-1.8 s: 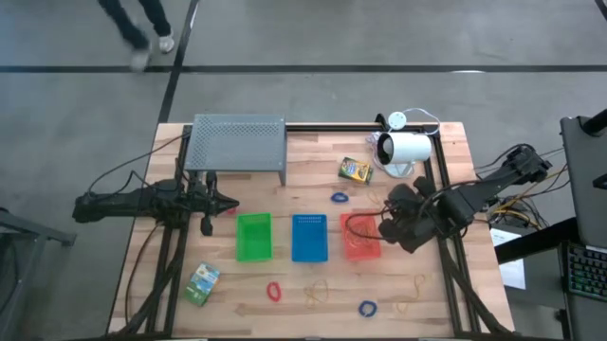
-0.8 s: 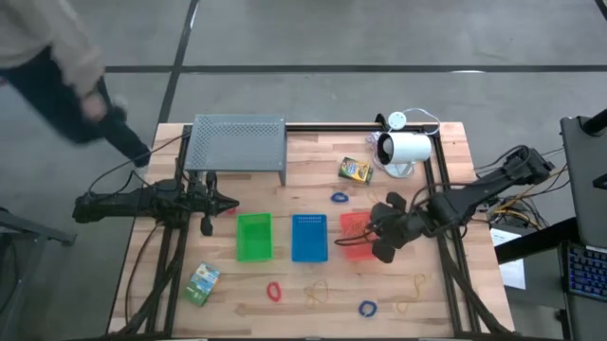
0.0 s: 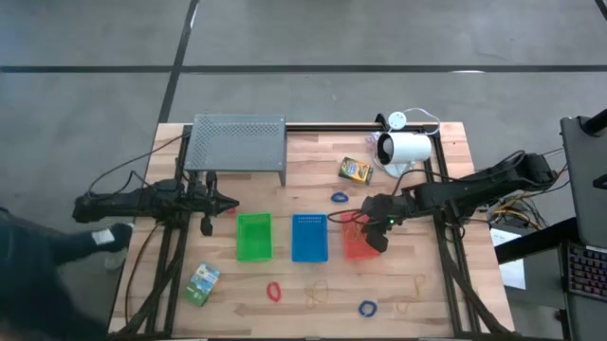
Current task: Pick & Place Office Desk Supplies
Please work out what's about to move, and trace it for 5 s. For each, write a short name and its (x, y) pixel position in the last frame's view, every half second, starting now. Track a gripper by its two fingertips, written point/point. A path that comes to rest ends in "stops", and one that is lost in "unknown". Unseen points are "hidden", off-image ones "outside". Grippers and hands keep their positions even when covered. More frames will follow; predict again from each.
robot's right gripper: (361, 232)/(361, 232) (360, 232)/(360, 230) (361, 222)/(363, 216) (386, 198)/(390, 194) (390, 196)/(398, 192) (385, 201)/(392, 198) (381, 205)/(388, 201) (379, 207)/(386, 204) (379, 209)/(384, 206) (381, 207)/(382, 206) (381, 205)/(381, 205)

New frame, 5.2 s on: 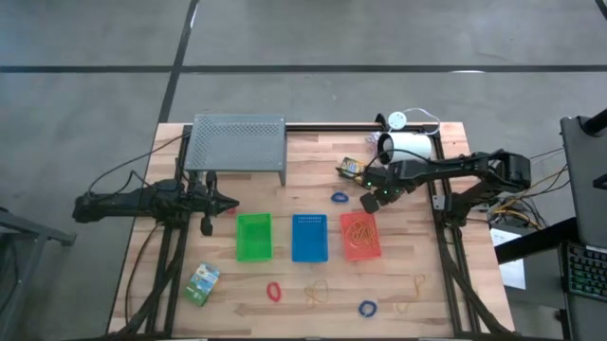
tan rubber band: hidden hidden hidden (377, 195) (371, 206) (366, 217) hidden hidden hidden hidden hidden
robot's right gripper: (380, 200)/(380, 200) (382, 194)/(382, 194) (382, 187)/(382, 187) (379, 181)/(379, 181) (373, 186)/(373, 186) (368, 208)/(368, 208) (365, 224)/(365, 224) (363, 234)/(363, 234) (364, 238)/(364, 238) stops

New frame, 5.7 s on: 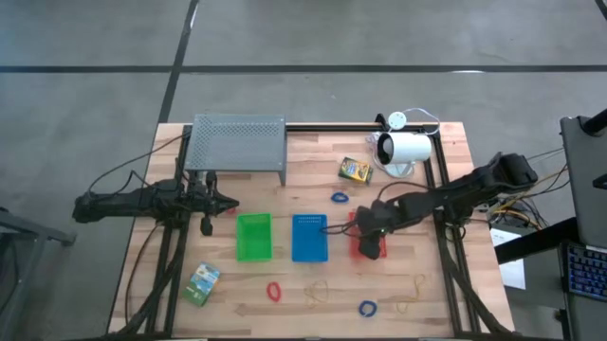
robot's right gripper: (359, 239)/(361, 233) (356, 230)/(358, 223) (360, 214)/(362, 206) (366, 207)/(367, 199) (390, 214)/(390, 207) (405, 229)/(404, 222) (413, 240)/(412, 234) (418, 245)/(417, 240) (419, 248)/(419, 242) stops

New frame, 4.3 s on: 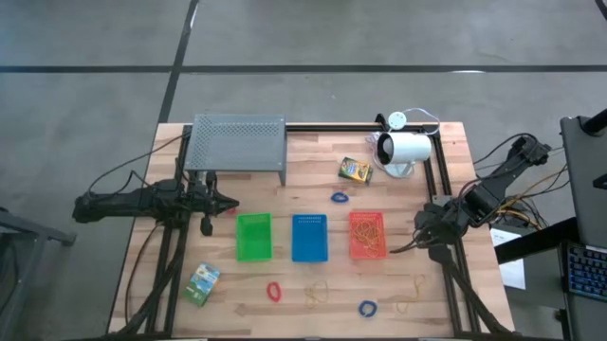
robot's right gripper: (420, 248)/(419, 242) (422, 249)/(421, 244) (424, 251)/(423, 246) (424, 251)/(423, 246) (424, 249)/(423, 244) (428, 250)/(427, 245) (421, 259)/(420, 254) (422, 283)/(422, 278) (415, 284)/(419, 278) (411, 287)/(418, 282) (415, 288)/(423, 284)

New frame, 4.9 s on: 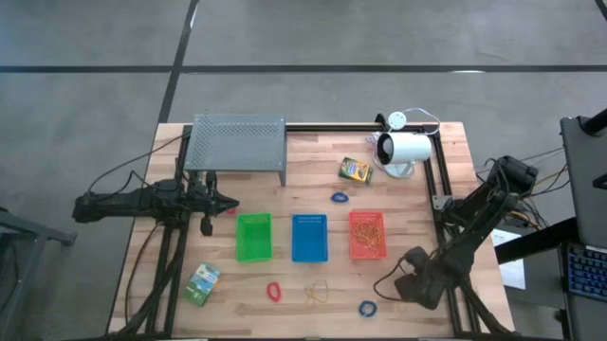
tan rubber band chain: (412, 294) hidden hidden hidden hidden hidden hidden hidden (401, 263) (390, 247) (381, 242)
robot's right gripper: (415, 287)/(422, 284) (416, 297)/(424, 294) (416, 296)/(423, 294) (418, 295)/(421, 294) (420, 294)/(420, 294) (424, 284)/(424, 284) (417, 268)/(417, 268) (408, 255)/(408, 255) (401, 243)/(401, 243) (396, 233)/(396, 233) (388, 231)/(388, 231)

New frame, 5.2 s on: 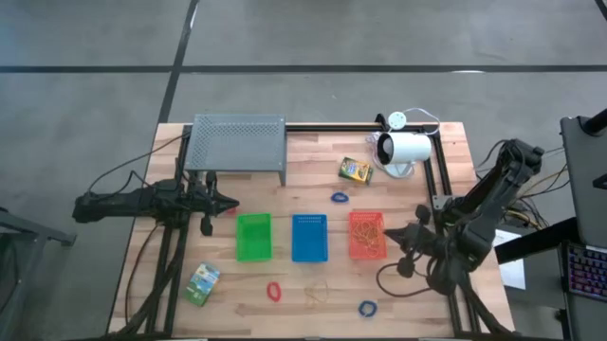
tan rubber band chain: (378, 240) (371, 238) (367, 237) (366, 235) (364, 234) hidden hidden hidden (364, 234) stops
robot's right gripper: (384, 232)/(384, 232) (377, 235)/(378, 235) (375, 244)/(375, 244) (371, 246)/(371, 246) (370, 244)/(370, 244) (369, 243)/(369, 243) (368, 246)/(368, 240) (370, 226)/(371, 218) (363, 230)/(363, 222) (355, 261)/(352, 254) (336, 278)/(332, 272)

